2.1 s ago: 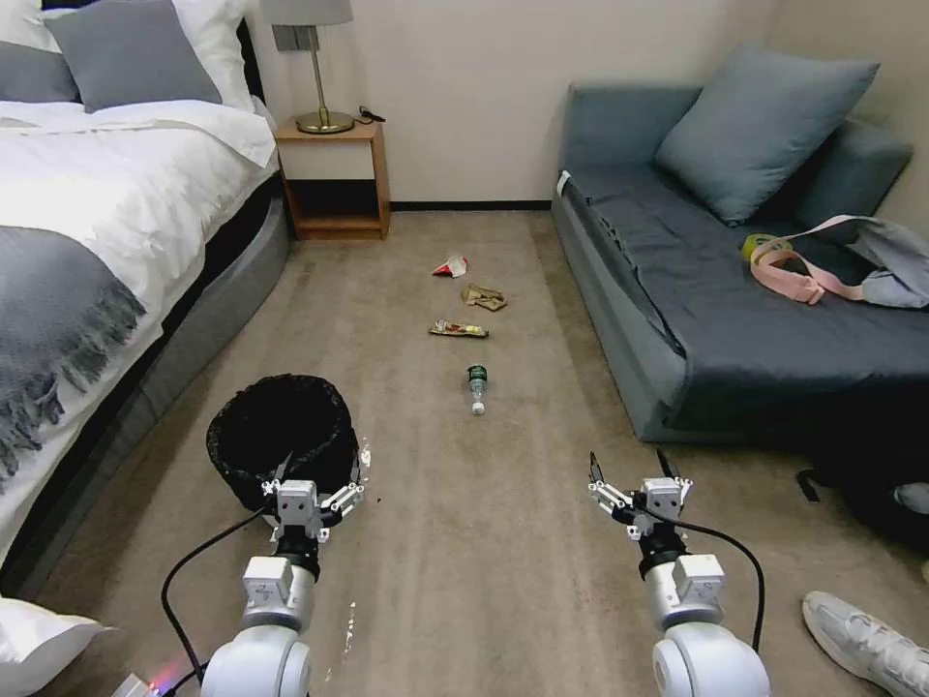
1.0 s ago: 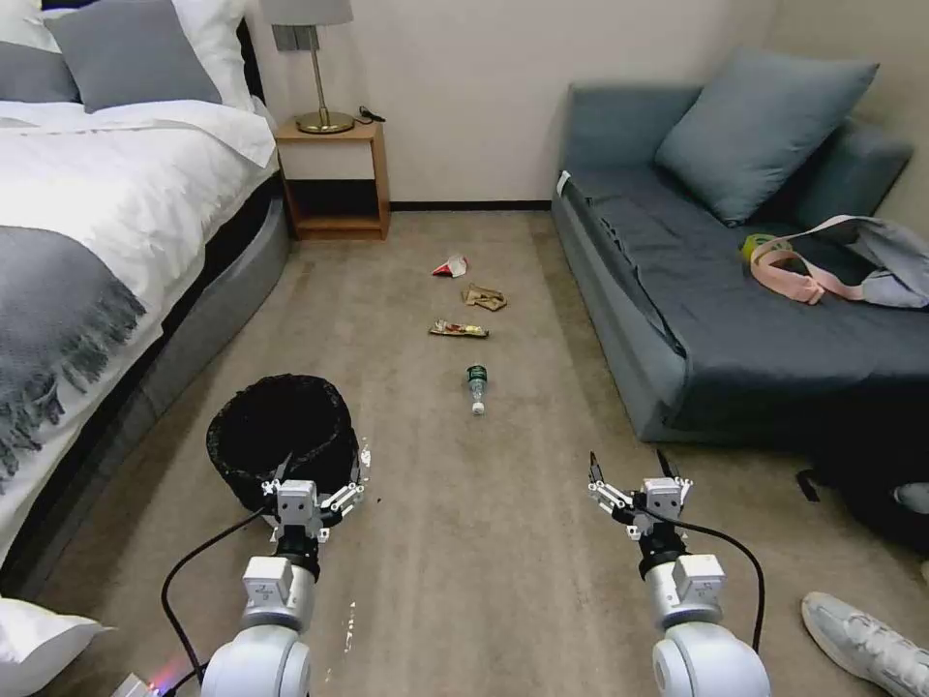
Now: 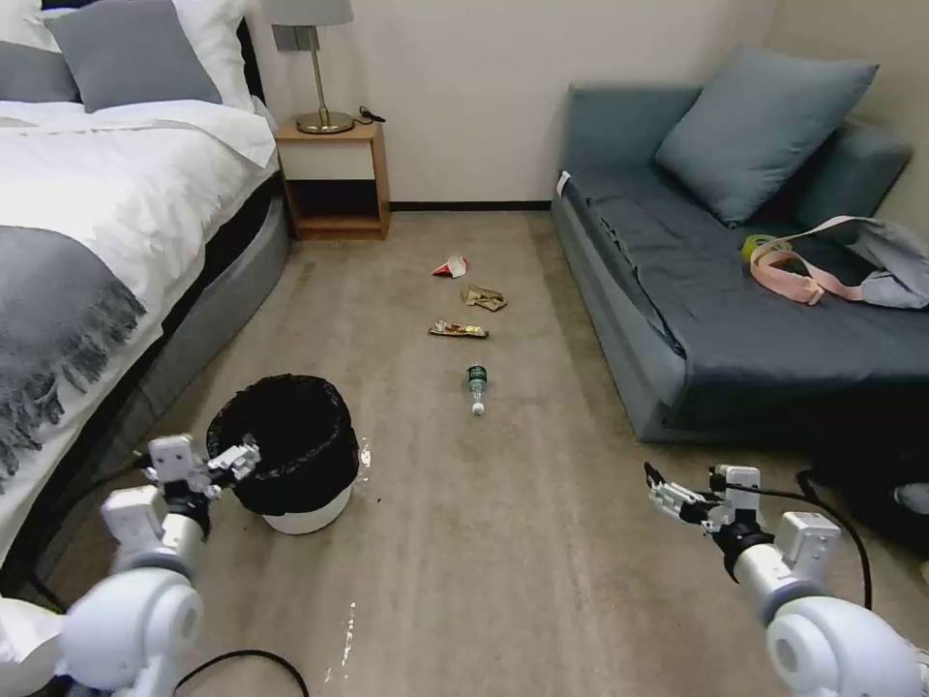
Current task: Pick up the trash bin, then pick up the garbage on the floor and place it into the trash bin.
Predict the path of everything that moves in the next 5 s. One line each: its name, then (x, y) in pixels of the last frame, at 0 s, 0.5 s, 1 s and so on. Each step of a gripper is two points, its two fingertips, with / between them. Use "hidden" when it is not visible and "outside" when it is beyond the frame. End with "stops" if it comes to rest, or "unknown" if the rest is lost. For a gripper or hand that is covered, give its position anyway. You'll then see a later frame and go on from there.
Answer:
white trash bin with black liner: (283, 453) (283, 453) (283, 453) (283, 453) (283, 453) (282, 453) (284, 454) (288, 454) (280, 454) (269, 453) (254, 450)
robot's left gripper: (178, 444)/(251, 432) (137, 420)/(216, 408) (92, 444)/(166, 424) (105, 428)/(176, 411) (129, 421)/(196, 406) (194, 436)/(249, 428) (207, 442)/(246, 437) (226, 443)/(241, 442) (226, 440)/(234, 439) (202, 432)/(207, 431) (185, 410)/(188, 410)
robot's right gripper: (714, 475)/(648, 470) (695, 491)/(631, 487) (691, 496)/(627, 493) (689, 496)/(626, 493) (687, 499)/(625, 496) (699, 507)/(638, 502) (690, 499)/(632, 492) (683, 495)/(627, 487) (683, 495)/(625, 486) (680, 498)/(622, 489) (667, 495)/(610, 488)

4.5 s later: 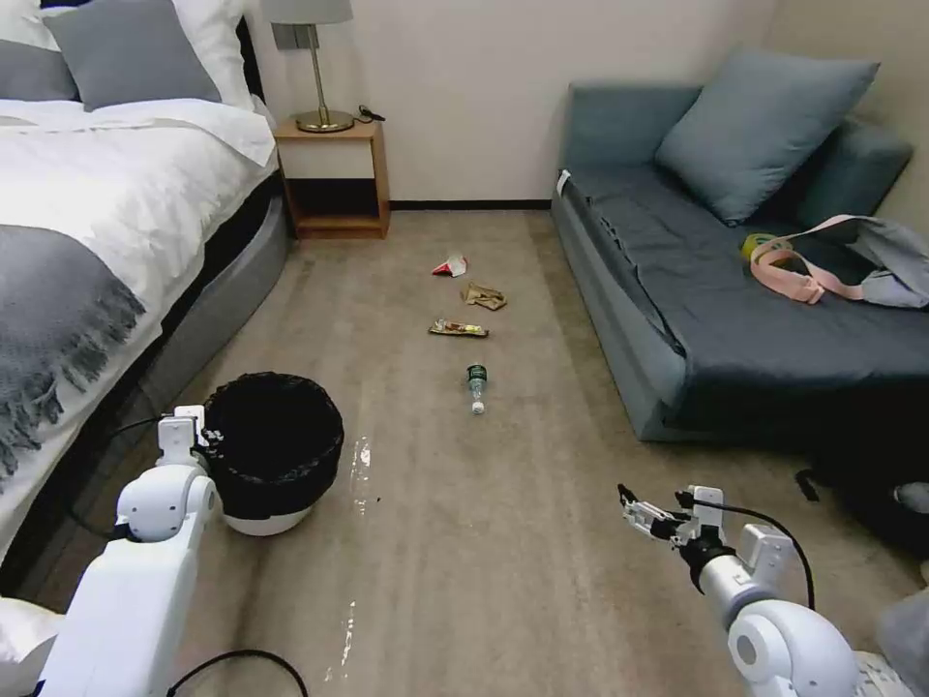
white trash bin with black liner: (269, 453) (254, 450) (240, 446) (243, 445) (245, 447) stops
clear plastic bottle with green label: (478, 388) (478, 388) (478, 388) (478, 388) (477, 397) (477, 415) (478, 437) (480, 464) (480, 495) (480, 533) (482, 574)
gold snack wrapper: (459, 330) (459, 330) (459, 330) (459, 330) (458, 337) (457, 350) (458, 366) (459, 383) (458, 405) (456, 431) (456, 457)
robot's left gripper: (202, 432)/(207, 431) (185, 410)/(188, 410) (168, 413)/(171, 412) (175, 414)/(178, 414) (176, 417)/(179, 417) (178, 417)/(181, 417) (177, 413)/(180, 413) (183, 412)/(186, 412) (183, 414)/(186, 413) stops
robot's right gripper: (680, 498)/(622, 489) (667, 495)/(610, 488) (661, 490)/(604, 484) (661, 493)/(604, 488) (658, 495)/(602, 490) (658, 495)/(601, 491) (655, 494)/(600, 489) (649, 496)/(594, 492) (643, 490)/(588, 489) (634, 484)/(579, 489) (622, 488)/(569, 495)

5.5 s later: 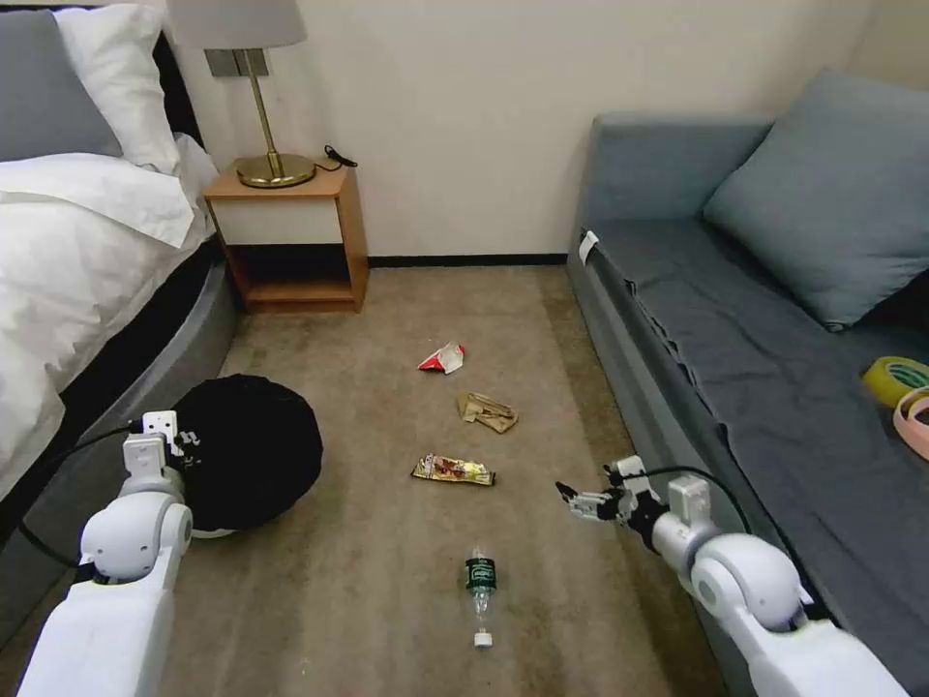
white trash bin with black liner: (244, 455) (230, 468) (227, 477) (234, 478) (237, 479) (238, 480) (240, 479) (242, 477) (248, 476) (256, 475) (257, 477)
clear plastic bottle with green label: (482, 594) (482, 594) (482, 594) (482, 594) (481, 594) (480, 593) (471, 563) (458, 515) (378, 483) (288, 454) (250, 468)
robot's left gripper: (178, 427)/(181, 427) (157, 440)/(160, 440) (156, 450)/(159, 450) (170, 453)/(173, 453) (174, 454)/(177, 453) (174, 456)/(177, 455) (172, 454)/(175, 454) (176, 451)/(179, 451) (189, 449)/(192, 449) stops
robot's right gripper: (608, 470)/(559, 486) (543, 456)/(501, 477) (525, 499)/(485, 522) (510, 530)/(474, 558) (493, 552)/(456, 582) (491, 570)/(460, 595) (485, 580)/(475, 589) (457, 506)/(451, 511) (310, 438)/(303, 444) (257, 429)/(248, 435) (274, 438)/(245, 459)

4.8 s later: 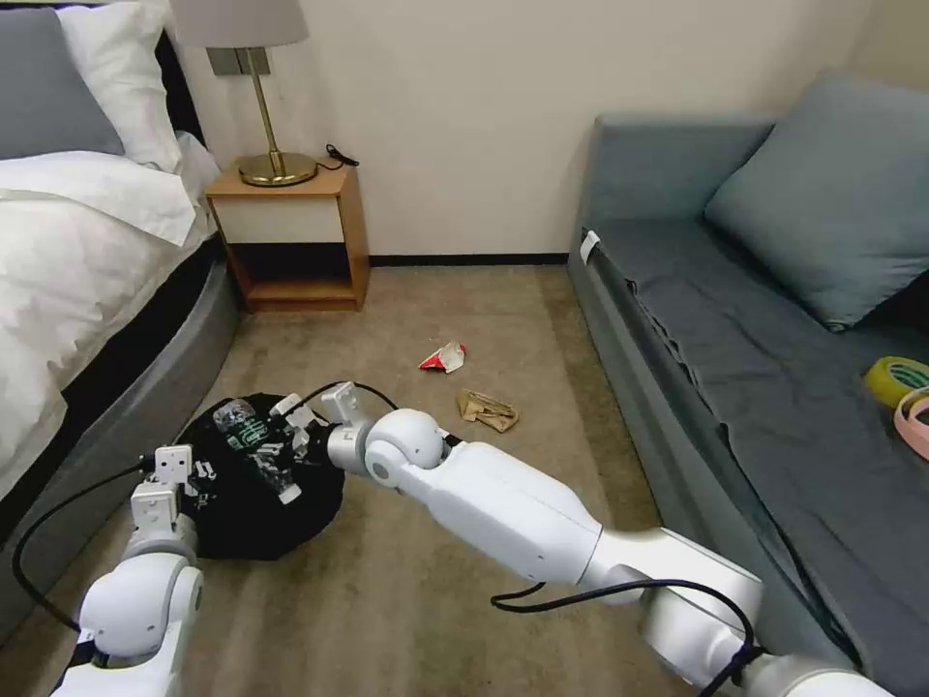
white trash bin with black liner: (258, 476) (254, 478) (215, 475) (217, 475) (219, 475) (224, 476) (228, 476) (224, 472) (215, 462) stops
clear plastic bottle with green label: (254, 449) (244, 497) (202, 501) (204, 500) (206, 500) (210, 501) (213, 502) (210, 497) (203, 487) stops
robot's left gripper: (195, 451)/(198, 450) (189, 451)/(193, 451) (156, 453)/(160, 452) (137, 455)/(141, 454) (151, 452)/(155, 452) (164, 451)/(167, 450) (167, 454)/(170, 454) (161, 450)/(164, 449) (145, 439)/(149, 438) (152, 432)/(155, 432) (157, 438)/(160, 437)
robot's right gripper: (261, 439)/(243, 452) (289, 435)/(245, 467) (349, 408)/(306, 441) (442, 432)/(412, 466) (465, 443)/(437, 476) (478, 447)/(451, 480) (483, 451)/(458, 485) (477, 431)/(444, 459) (483, 395)/(440, 407) (532, 410)/(488, 416) (532, 421)/(488, 427)

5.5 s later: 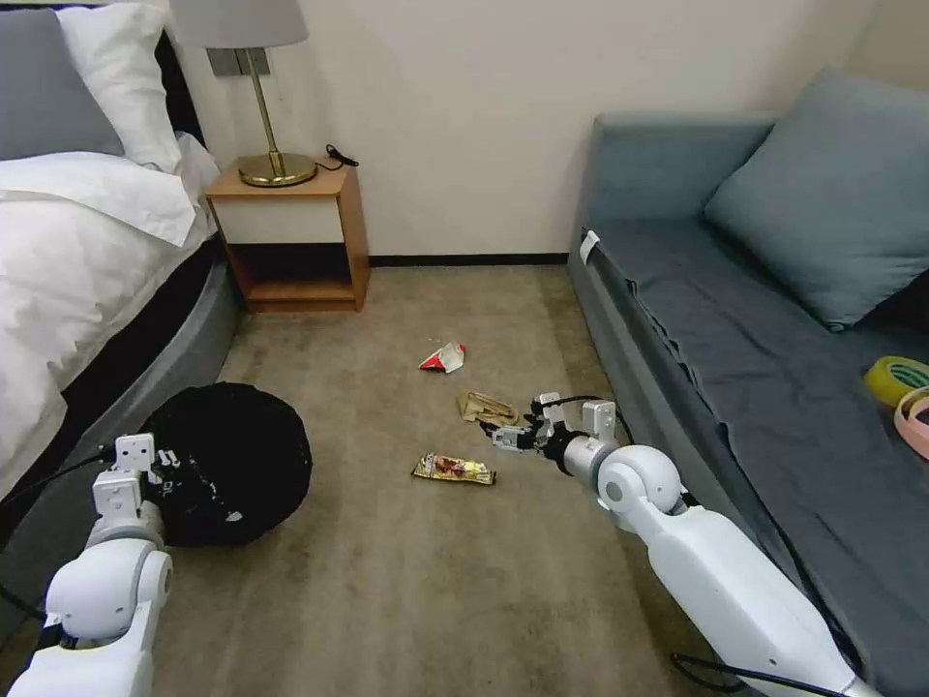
white trash bin with black liner: (224, 465) (225, 465) (226, 465) (225, 465) (230, 465) (232, 466) (231, 466) (232, 468) (228, 470) (207, 474) (204, 483)
clear plastic bottle with green label: (211, 491) (212, 491) (213, 491) (212, 489) (217, 489) (218, 491) (218, 491) (219, 492) (215, 495) (197, 500) (195, 508)
gold snack wrapper: (454, 470) (454, 473) (454, 486) (454, 502) (454, 523) (454, 551) (454, 582) (454, 613) stops
robot's left gripper: (156, 440)/(159, 440) (157, 441)/(161, 440) (160, 442)/(163, 441) (159, 440)/(162, 440) (164, 440)/(167, 439) (165, 441)/(169, 441) (165, 442)/(169, 441) (167, 443)/(171, 443) (161, 447)/(164, 447) (143, 454)/(146, 454) (135, 462)/(139, 461)
robot's right gripper: (526, 418)/(483, 426) (524, 422)/(481, 430) (522, 422)/(479, 429) (510, 420)/(467, 428) (508, 421)/(465, 429) (508, 420)/(465, 429) (502, 423)/(460, 433) (494, 421)/(452, 435) (475, 425)/(436, 445) (469, 512)/(436, 549) (476, 559)/(448, 604)

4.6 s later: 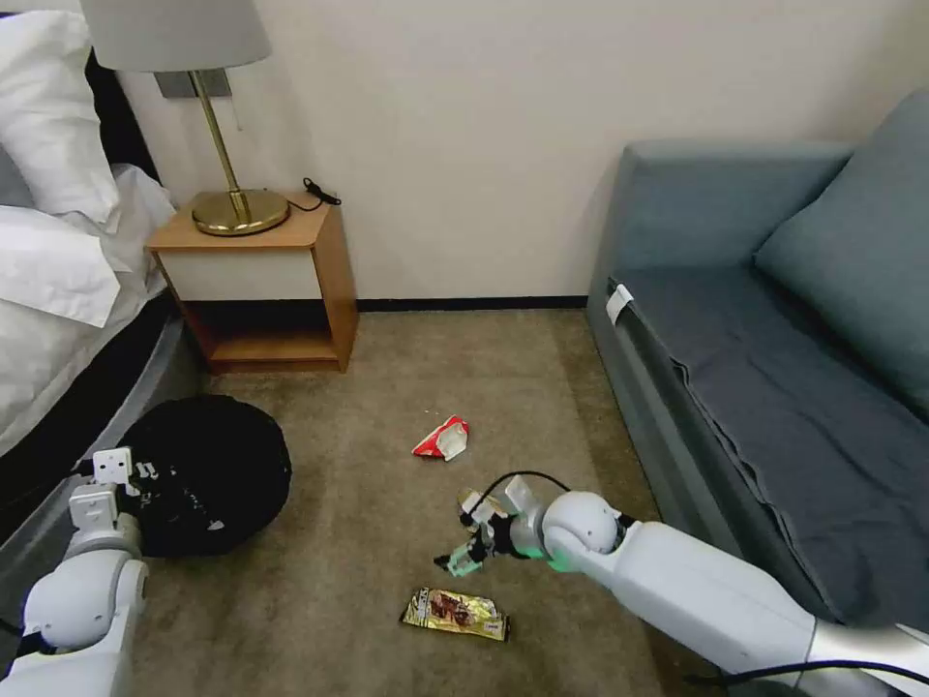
white trash bin with black liner: (203, 475) (205, 485) (216, 485) (213, 483) (214, 482) (218, 482) (219, 482) (229, 476) (247, 467) (266, 455) (261, 456)
clear plastic bottle with green label: (193, 501) (196, 510) (205, 511) (200, 508) (201, 508) (205, 507) (206, 507) (216, 501) (234, 490) (253, 477) (248, 478)
gold snack wrapper: (454, 613) (454, 613) (454, 613) (454, 614) (455, 615) (456, 606) (464, 592) (450, 526) (373, 424) (293, 391) (270, 434)
robot's left gripper: (135, 453)/(138, 453) (137, 463)/(141, 462) (148, 463)/(152, 462) (145, 459)/(148, 459) (147, 459)/(150, 459) (150, 459)/(153, 458) (152, 458)/(155, 458) (165, 451)/(169, 451) (182, 441)/(185, 440) (206, 427)/(209, 427) (200, 428)/(203, 428)
robot's right gripper: (470, 524)/(438, 562) (475, 563)/(447, 609) (465, 570)/(441, 618) (464, 577)/(442, 626) (463, 579)/(442, 625) (458, 590)/(448, 613) (460, 581)/(460, 581) (447, 512)/(447, 512) (392, 395)/(391, 395) (288, 380)/(288, 380) (273, 421)/(273, 422)

